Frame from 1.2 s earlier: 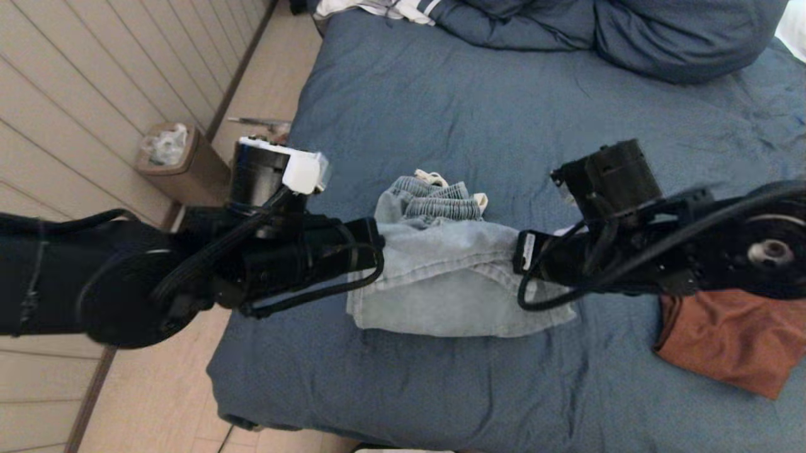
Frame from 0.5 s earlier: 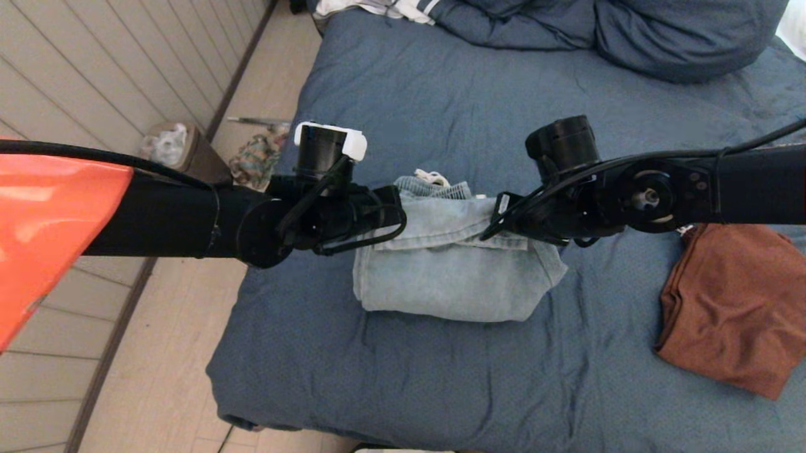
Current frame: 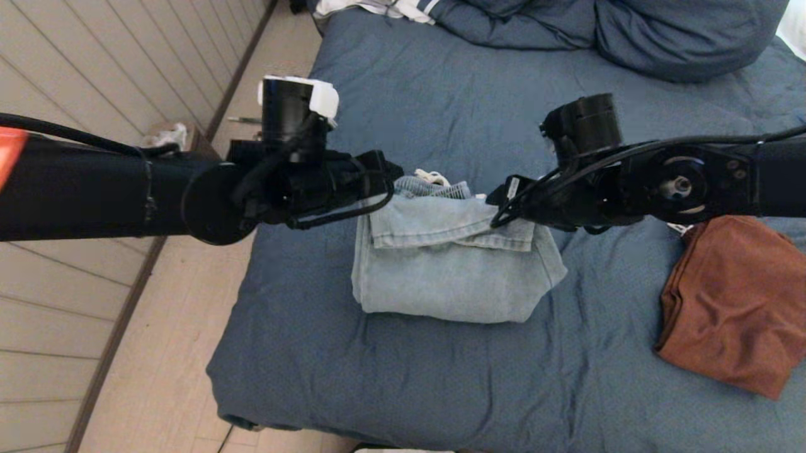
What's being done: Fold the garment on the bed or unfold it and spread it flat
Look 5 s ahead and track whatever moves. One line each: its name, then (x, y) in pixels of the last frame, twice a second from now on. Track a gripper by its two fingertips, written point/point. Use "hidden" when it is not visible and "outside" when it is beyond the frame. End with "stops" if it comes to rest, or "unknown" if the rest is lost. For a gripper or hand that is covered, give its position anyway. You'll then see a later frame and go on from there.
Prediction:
light blue jeans: (451, 253) (451, 253) (451, 253) (451, 252) (451, 248) (451, 242) (451, 236) stops
robot's left gripper: (363, 184)/(403, 171) (342, 209)/(378, 200) (420, 294)/(422, 294) (438, 316)/(439, 316) (442, 325)/(443, 325) (442, 335)/(443, 335) (444, 316)/(445, 316) (445, 278)/(446, 278) (443, 256)/(444, 255) (431, 296)/(431, 296) (428, 251)/(429, 251)
robot's right gripper: (486, 200)/(532, 213) (508, 184)/(544, 193) (478, 270)/(480, 270) (448, 285)/(449, 285) (432, 245)/(433, 245) (449, 186)/(451, 186) (457, 165)/(459, 165) (478, 151)/(480, 152) (473, 186)/(474, 186) (479, 182)/(480, 182) (503, 153)/(505, 153)

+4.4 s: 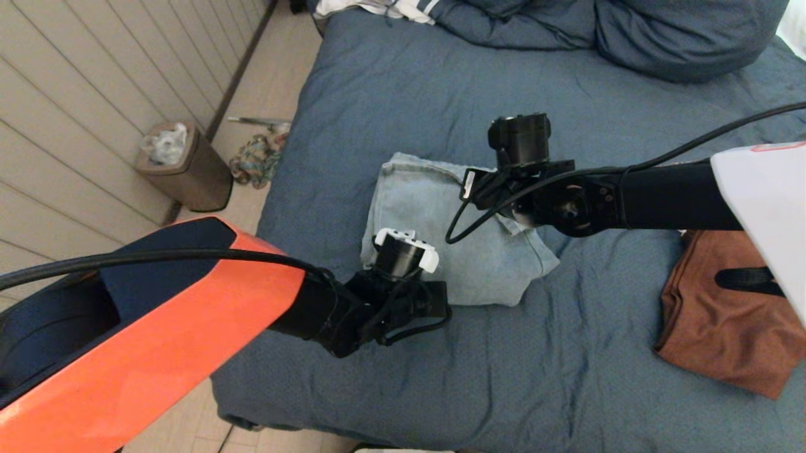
robot's left gripper: (432, 292)/(433, 292) (429, 269)/(430, 269) (340, 207)/(342, 207) (22, 306)/(24, 305) outside outside outside stops
robot's right gripper: (477, 184)/(479, 185) (496, 159)/(498, 159) (574, 147)/(576, 148) outside outside (784, 451)/(787, 451) outside outside outside outside outside

